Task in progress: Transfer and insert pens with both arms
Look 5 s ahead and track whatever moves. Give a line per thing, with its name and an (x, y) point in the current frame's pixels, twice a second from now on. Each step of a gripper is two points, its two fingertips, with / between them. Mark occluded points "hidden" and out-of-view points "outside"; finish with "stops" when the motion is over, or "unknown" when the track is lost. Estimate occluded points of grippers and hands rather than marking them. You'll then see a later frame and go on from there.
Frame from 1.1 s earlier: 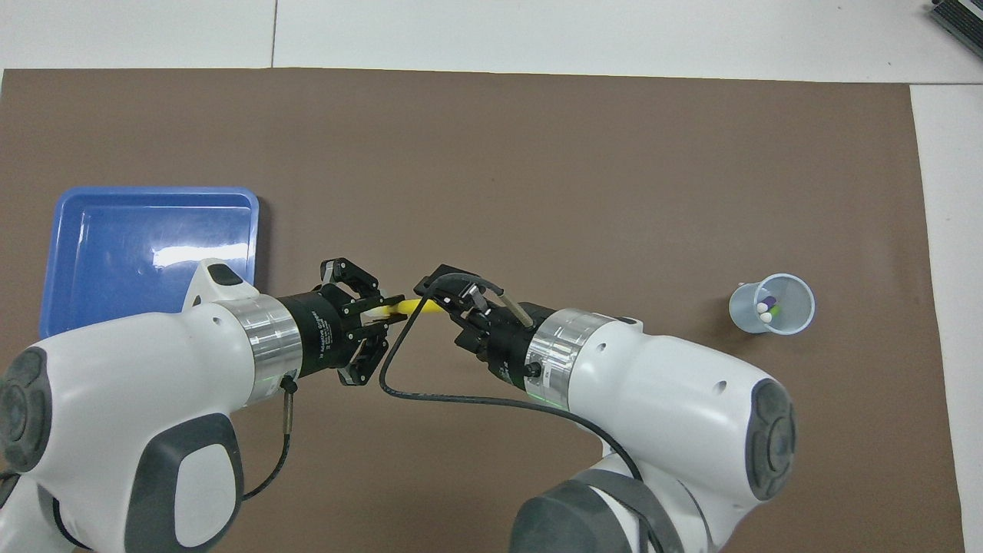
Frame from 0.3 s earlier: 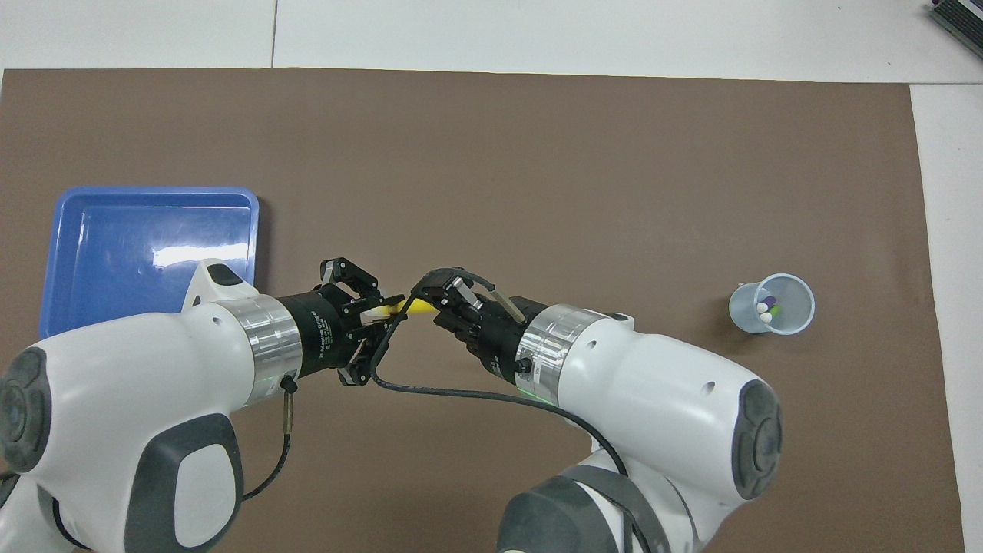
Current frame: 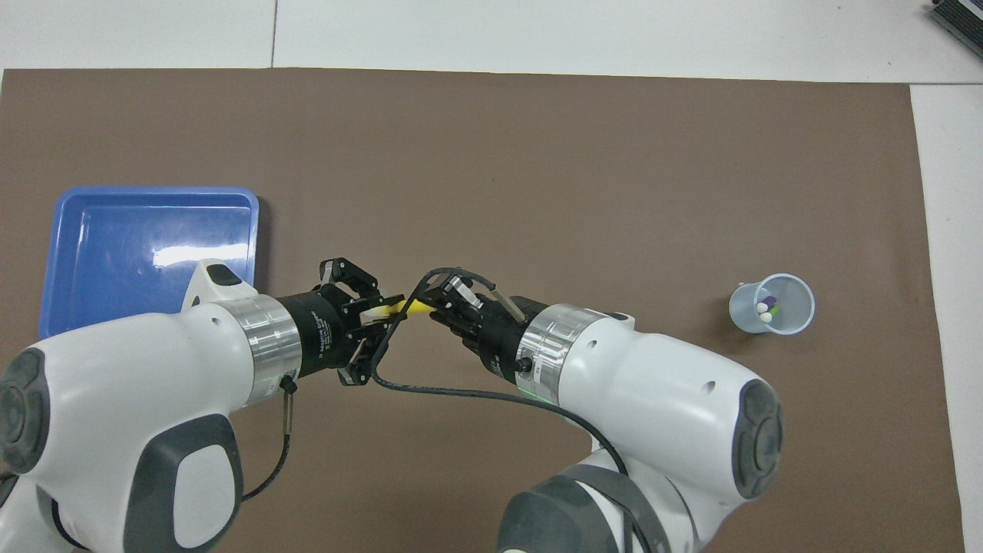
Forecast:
yellow pen: (405, 309) (405, 306) (414, 308) (460, 319) (568, 327) (678, 323) (748, 304) (784, 288) (783, 288) (770, 292) (764, 296)
robot's left gripper: (397, 297)/(399, 311) (394, 295)/(397, 309) (390, 281)/(398, 323) (378, 265)/(384, 339) (273, 276)/(255, 343) (170, 316)/(126, 364) (118, 341)/(52, 363) (104, 307)/(33, 325) (133, 281)/(57, 291) (108, 248)/(23, 255) (112, 243)/(27, 248)
robot's right gripper: (436, 309)/(423, 292) (435, 305)/(427, 294) (437, 302)/(429, 291) (484, 313)/(474, 306) (585, 317)/(572, 316) (695, 309)/(682, 314) (781, 277)/(771, 287) (794, 255)/(785, 266) (790, 269)/(781, 278) (793, 274)/(775, 291) (803, 266)/(770, 298)

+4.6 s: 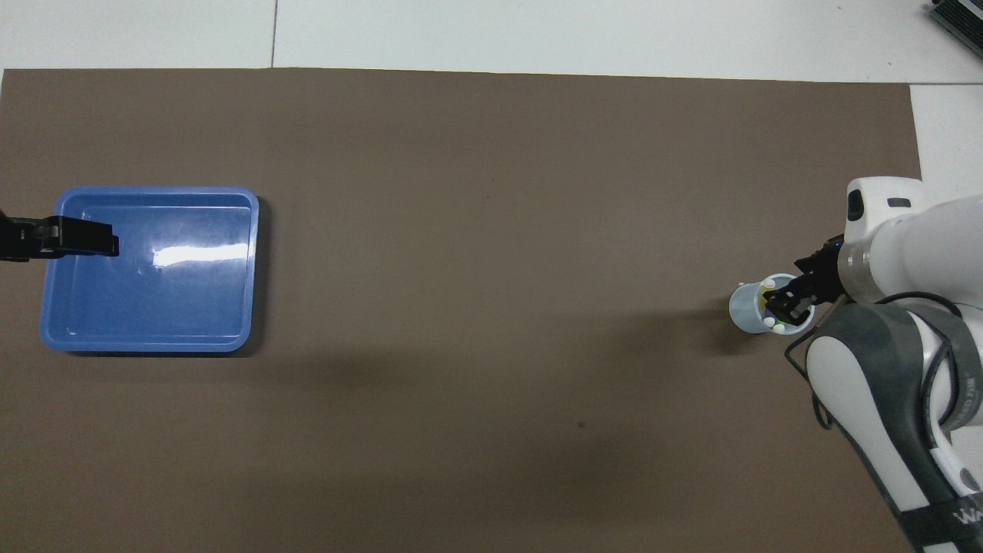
robot's right gripper: (798, 269)/(771, 296) (810, 265)/(776, 297) (859, 264)/(799, 298) (894, 280)/(826, 313) (861, 288)/(789, 310) (854, 281)/(780, 306) (858, 268)/(785, 290) (857, 265)/(783, 287) (858, 261)/(783, 281) (872, 259)/(797, 276) (876, 258)/(800, 274)

